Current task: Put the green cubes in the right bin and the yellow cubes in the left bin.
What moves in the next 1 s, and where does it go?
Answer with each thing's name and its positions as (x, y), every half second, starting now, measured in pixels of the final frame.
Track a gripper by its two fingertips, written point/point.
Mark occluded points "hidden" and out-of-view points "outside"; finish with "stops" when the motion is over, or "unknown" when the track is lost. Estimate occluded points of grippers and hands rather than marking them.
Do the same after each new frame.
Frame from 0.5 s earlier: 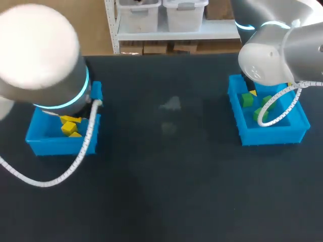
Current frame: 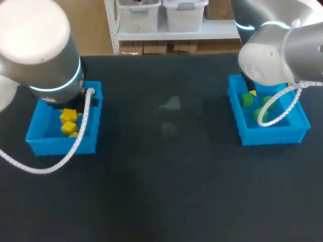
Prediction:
left gripper: (62, 111)/(79, 114) (66, 109)/(82, 112) (60, 117)/(77, 119)

